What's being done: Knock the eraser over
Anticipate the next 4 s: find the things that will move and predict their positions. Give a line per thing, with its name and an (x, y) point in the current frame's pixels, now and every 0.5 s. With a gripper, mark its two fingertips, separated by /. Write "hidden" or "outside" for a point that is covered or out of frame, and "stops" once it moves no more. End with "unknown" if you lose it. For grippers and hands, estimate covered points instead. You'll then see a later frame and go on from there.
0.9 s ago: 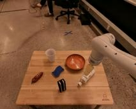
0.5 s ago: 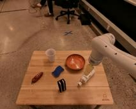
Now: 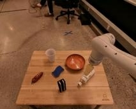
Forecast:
black eraser with white stripes: (62, 86) (62, 86) (62, 86) (62, 86) (62, 86) (62, 86) (62, 86) (62, 85) (60, 82)
robot's right gripper: (94, 65)/(86, 76) (94, 65)/(86, 76) (94, 65)/(86, 76) (92, 67)/(84, 78) (88, 71)/(80, 82) (83, 73)/(75, 85) (78, 77)/(70, 88) (74, 76)/(66, 88) (69, 73)/(61, 85)

